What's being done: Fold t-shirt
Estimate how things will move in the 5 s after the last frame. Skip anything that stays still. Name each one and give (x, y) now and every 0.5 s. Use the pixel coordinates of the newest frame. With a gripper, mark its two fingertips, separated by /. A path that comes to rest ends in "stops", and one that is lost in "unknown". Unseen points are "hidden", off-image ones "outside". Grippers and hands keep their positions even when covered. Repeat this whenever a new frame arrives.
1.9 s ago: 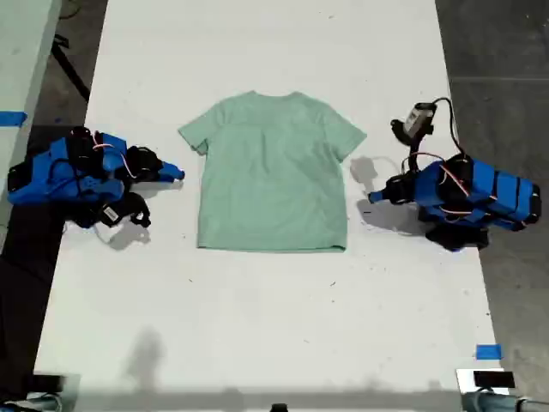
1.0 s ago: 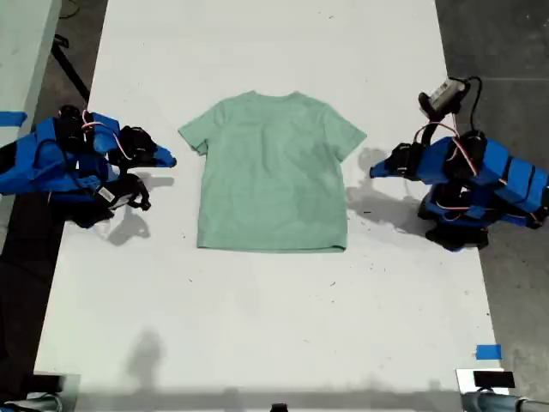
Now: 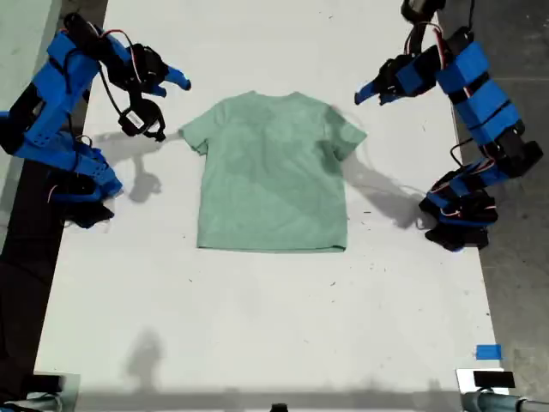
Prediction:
mint green t-shirt: (272, 172) (273, 171) (278, 170) (284, 169) (281, 170) (277, 171) (276, 171) (276, 171) (274, 170) (271, 168) (270, 168)
robot's left gripper: (168, 95)/(186, 90) (172, 89)/(195, 85) (179, 99)/(201, 96) (178, 100)/(201, 97) (178, 101)/(200, 98) (178, 101)/(200, 98) (183, 102)/(204, 100) (192, 122)/(212, 120) (197, 129)/(214, 128) (204, 116)/(204, 116) (238, 97)/(239, 96)
robot's right gripper: (381, 100)/(364, 98) (386, 102)/(362, 102) (372, 129)/(350, 131) (369, 132)/(368, 132) (345, 104)/(343, 104) (297, 134)/(294, 134) (332, 85)/(315, 85) (347, 106)/(333, 106) (361, 114)/(348, 113) (366, 120)/(353, 118) (371, 125)/(358, 123)

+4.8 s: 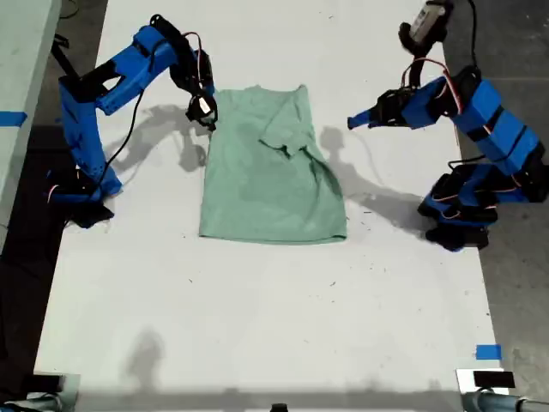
robot's left gripper: (210, 98)/(210, 98) (270, 104)/(271, 104) (279, 90)/(292, 92) (239, 158)/(251, 166) (233, 190)/(246, 198) (227, 192)/(240, 199) (226, 192)/(238, 200) (223, 191)/(236, 198) (219, 186)/(232, 193) (206, 193)/(219, 198) (196, 205)/(211, 208)
robot's right gripper: (368, 123)/(355, 122) (375, 128)/(362, 126) (376, 139)/(364, 136) (366, 178)/(348, 180) (363, 193)/(344, 196) (354, 207)/(337, 211) (349, 208)/(348, 208) (319, 203)/(318, 203) (280, 210)/(268, 212) (296, 179)/(280, 182) (302, 181)/(289, 184)

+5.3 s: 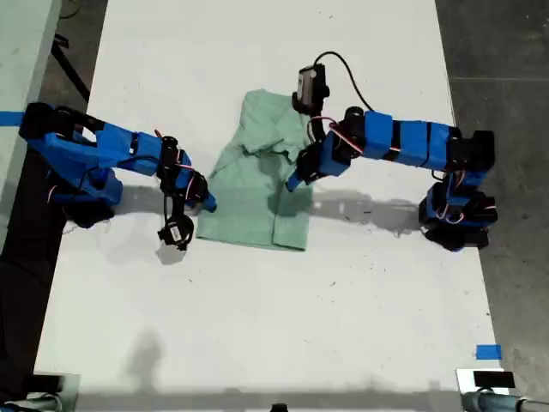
mint green t-shirt: (262, 173) (257, 173) (269, 175) (269, 175) (269, 175) (269, 175) (269, 175) (269, 175) (267, 182) (265, 186) (267, 167)
robot's left gripper: (197, 207)/(211, 210) (201, 203)/(201, 203) (244, 213)/(244, 214) (263, 186)/(273, 192) (217, 195)/(232, 202) (210, 221)/(226, 229) (218, 231)/(235, 240) (232, 237)/(244, 243) (232, 234)/(233, 235) (223, 254)/(224, 254) (239, 167)/(239, 167)
robot's right gripper: (305, 182)/(293, 184) (309, 183)/(297, 185) (311, 182)/(300, 184) (312, 183)/(300, 184) (326, 195)/(316, 197) (334, 220)/(310, 225) (317, 230)/(293, 235) (304, 240)/(289, 243) (301, 239)/(300, 239) (302, 247)/(301, 247) (296, 169)/(295, 169)

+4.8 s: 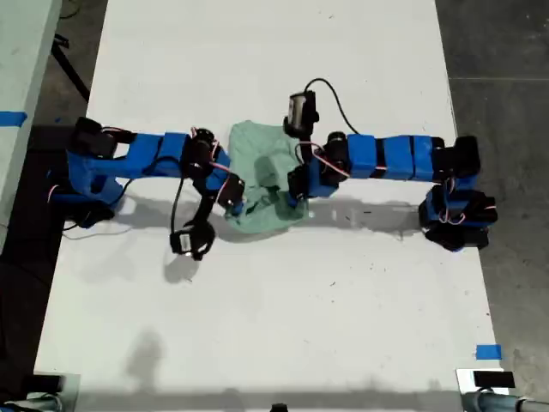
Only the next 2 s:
mint green t-shirt: (267, 177) (269, 153) (267, 146) (268, 141) (269, 137)
robot's left gripper: (235, 210)/(235, 210) (233, 127)/(234, 127) (238, 119)/(243, 119) (207, 65)/(223, 61) (178, 124)/(180, 124)
robot's right gripper: (296, 203)/(295, 203) (300, 133)/(299, 133) (296, 118)/(295, 118) (342, 78)/(322, 73) (375, 137)/(362, 134)

